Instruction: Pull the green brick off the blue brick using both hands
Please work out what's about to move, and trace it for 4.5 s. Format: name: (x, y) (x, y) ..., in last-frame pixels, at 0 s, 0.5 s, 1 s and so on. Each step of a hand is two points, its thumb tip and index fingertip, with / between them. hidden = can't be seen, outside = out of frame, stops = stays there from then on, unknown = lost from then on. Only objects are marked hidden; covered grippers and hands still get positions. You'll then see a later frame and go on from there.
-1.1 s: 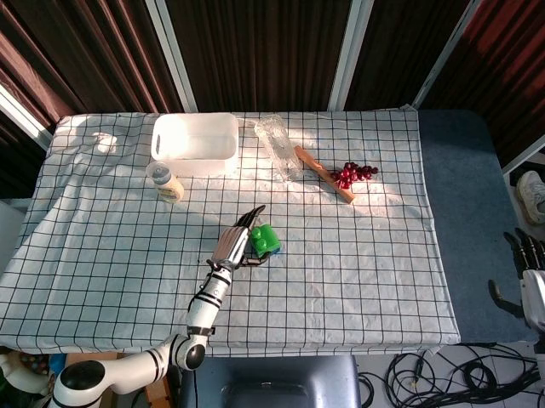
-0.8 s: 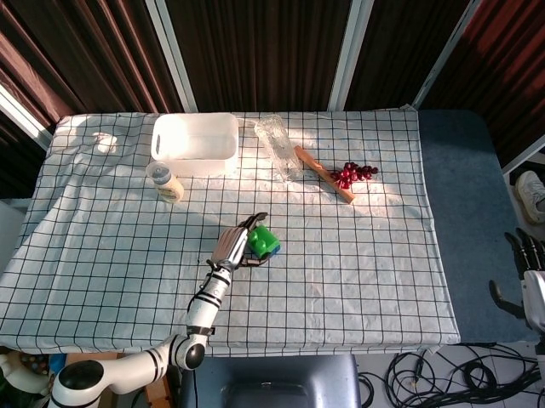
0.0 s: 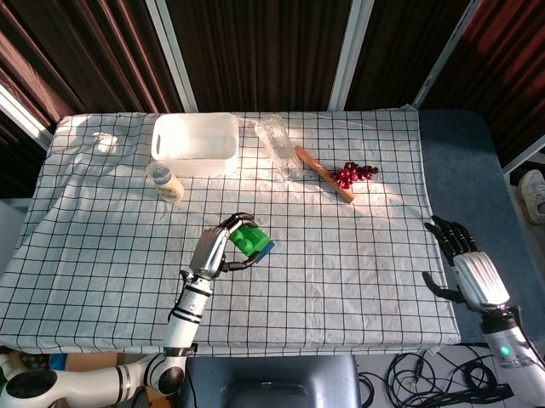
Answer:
green toy brick: (250, 240) (245, 248) (247, 253) (251, 256) (254, 256) (242, 249) (202, 241) (177, 244) (186, 250) (186, 250)
blue toy brick: (261, 248) (257, 256) (259, 261) (264, 264) (266, 266) (275, 259) (311, 243) (342, 240) (341, 248) (339, 249)
left robot hand: (257, 254)/(256, 225) (253, 262)/(252, 232) (254, 268)/(253, 237) (259, 272)/(259, 242) (260, 274)/(262, 244) (249, 267)/(249, 237) (210, 255)/(209, 229) (179, 263)/(176, 229) (164, 277)/(164, 229) (91, 289)/(86, 243)
right robot hand: (424, 273)/(426, 224) (327, 265)/(316, 217) (280, 264)/(266, 218) (266, 274)/(254, 234) (263, 278)/(255, 241) (276, 272)/(265, 237) (315, 258)/(302, 228) (347, 254)/(337, 218) (369, 260)/(359, 212) (455, 293)/(462, 239)

